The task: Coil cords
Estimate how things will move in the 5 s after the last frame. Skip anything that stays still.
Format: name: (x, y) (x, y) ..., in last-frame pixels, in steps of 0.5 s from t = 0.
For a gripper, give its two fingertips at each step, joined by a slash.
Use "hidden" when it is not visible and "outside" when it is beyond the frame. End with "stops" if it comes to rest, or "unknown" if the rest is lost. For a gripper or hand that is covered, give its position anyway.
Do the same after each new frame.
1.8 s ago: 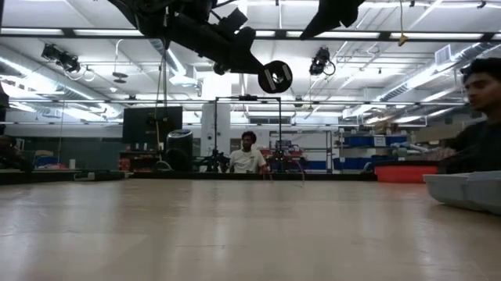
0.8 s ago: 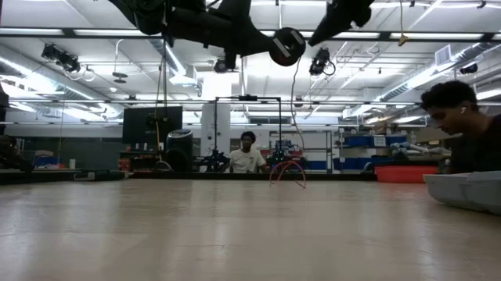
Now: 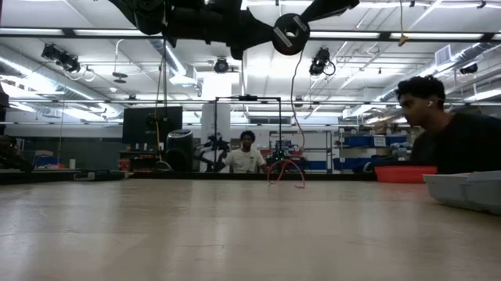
black wire spool: (290, 34) (288, 38) (301, 37) (301, 14) (285, 11) (292, 23) (299, 34) (305, 46) (301, 55) (295, 60) (289, 59)
red wire: (296, 137) (296, 139) (302, 140) (327, 117) (311, 119) (298, 126) (286, 133) (274, 137) (268, 132) (266, 126) (263, 118)
robot's left gripper: (281, 34)/(281, 34) (282, 33)/(282, 33) (277, 51)/(279, 46) (284, 48)/(285, 40) (291, 54)/(293, 45) (290, 62)/(290, 62) (279, 63)/(279, 63) (279, 60)/(279, 60) (279, 57)/(279, 57) (283, 52)/(283, 52) (289, 33)/(290, 34)
robot's right gripper: (303, 20)/(303, 21) (291, 28)/(291, 28) (303, 28)/(303, 28) (306, 2)/(306, 2) (291, 0)/(291, 0) (289, 9)/(289, 9) (306, 26)/(306, 26) (315, 39)/(315, 39) (313, 48)/(313, 48) (305, 55)/(305, 55) (302, 49)/(302, 49)

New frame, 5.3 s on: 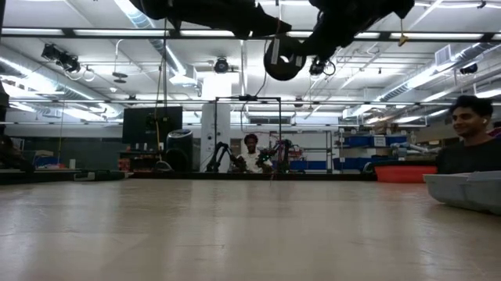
black wire spool: (285, 59) (279, 43) (280, 21) (282, 1) (277, 0) hidden hidden hidden hidden hidden hidden
red wire: (255, 112) (279, 118) (292, 120) (289, 116) (279, 112) (275, 99) (271, 87) (292, 95) (295, 92) (299, 88) (302, 84)
robot's left gripper: (291, 27)/(291, 28) (292, 20)/(293, 20) (295, 16)/(295, 16) (300, 27)/(301, 26) (301, 31)/(301, 30) (302, 29)/(303, 28) (300, 42)/(300, 40) (304, 26)/(304, 24) (303, 29)/(303, 26) (306, 14)/(306, 8) (306, 4)/outside
robot's right gripper: (298, 52)/(298, 52) (287, 46)/(287, 46) (296, 20)/(296, 20) outside outside outside outside outside outside outside outside

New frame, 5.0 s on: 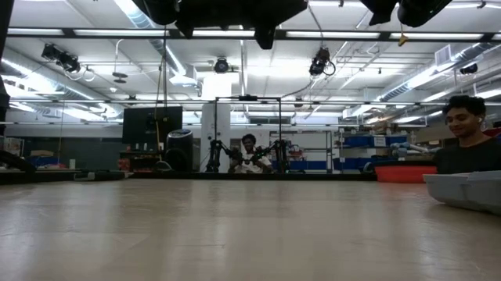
black wire spool: hidden hidden hidden hidden (283, 23) (291, 50) (290, 38) (287, 16) (285, 4) stops
red wire: (302, 84) (300, 91) (297, 103) (276, 111) (254, 116) (251, 114) (274, 103) (303, 91) (327, 84) (302, 99) (298, 106)
robot's left gripper: (306, 4)/outside outside (301, 31)/(301, 30) (266, 48)/(266, 48) (252, 62)/(252, 62) (246, 64)/(246, 64) (269, 32)/(269, 32) (291, 13)/(291, 13) outside (292, 13)/(292, 13) (296, 23)/(296, 23)
robot's right gripper: outside outside outside outside (298, 17)/(298, 18) (304, 49)/(304, 50) (305, 40)/(305, 40) (305, 5)/(305, 5) outside stops

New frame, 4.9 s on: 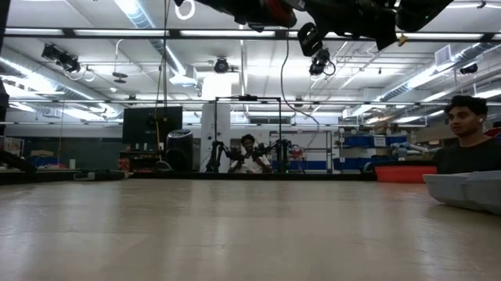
black wire spool: (283, 3) (283, 2) (282, 0) hidden hidden hidden (289, 17) (287, 23) (285, 20) (286, 13) (289, 10)
red wire: (297, 106) (301, 103) (321, 82) (321, 78) (312, 87) (303, 96) (292, 105) (278, 112) (287, 109) (324, 100) (332, 97)
robot's left gripper: (295, 22)/(295, 22) (299, 20)/(298, 17) (294, 24)/(291, 17) (299, 16)/(296, 10) (296, 14)/(296, 14) (279, 26)/(279, 24) (276, 39)/(275, 38) (275, 51)/(275, 51) (273, 54)/(272, 52) (262, 62)/(261, 59) (294, 57)/(295, 52)
robot's right gripper: (299, 0)/(299, 0) outside outside outside outside (303, 4)/(303, 4) (307, 14)/(307, 14) (302, 16)/(302, 16) (302, 15)/(302, 15) (304, 6)/(304, 7) outside

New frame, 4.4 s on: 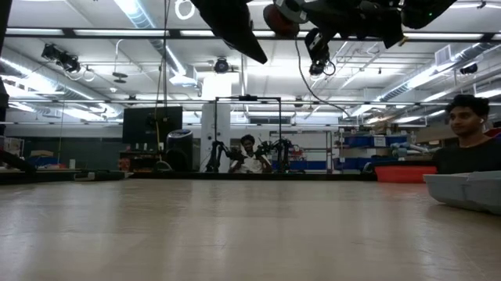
black wire spool: (285, 14) (288, 11) (291, 7) (294, 4) (291, 2) (288, 0) stops
red wire: (323, 101) (330, 97) (338, 94) (346, 91) (331, 90) (316, 90) (314, 87) (313, 86) (311, 82) (318, 80) (313, 90)
robot's left gripper: (266, 61)/(265, 59) (288, 58)/(288, 53) (302, 53)/(303, 48) (306, 67)/(309, 61) (298, 65)/(300, 59) (303, 66)/(306, 60) (298, 86)/(301, 80) (296, 85)/(299, 78) (299, 62)/(302, 54) (304, 50)/(305, 47) (305, 59)/(305, 59)
robot's right gripper: (302, 10)/(302, 10) outside outside outside outside outside outside outside stops

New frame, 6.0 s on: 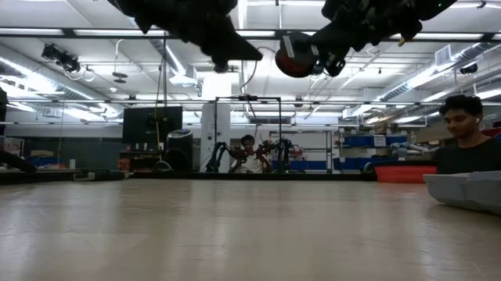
black wire spool: (296, 55) (283, 41) (285, 2) (284, 1) (283, 1) (284, 0) (286, 0) (285, 5) stops
red wire: (250, 92) (272, 92) (288, 72) (276, 74) (265, 76) (249, 66) (246, 50) (236, 32) (231, 17) (231, 25) (229, 37)
robot's left gripper: (260, 58)/(260, 58) (277, 35)/(277, 35) (286, 4)/(286, 4) (299, 18)/(298, 19) (292, 40)/(290, 41) (278, 56)/(275, 55) (267, 44)/(264, 43) (253, 36)/(249, 35) (243, 33)/(239, 31) (237, 10)/(237, 10) (238, 14)/(238, 14)
robot's right gripper: (309, 41)/(309, 41) (300, 31)/(300, 31) outside outside outside outside outside outside outside stops

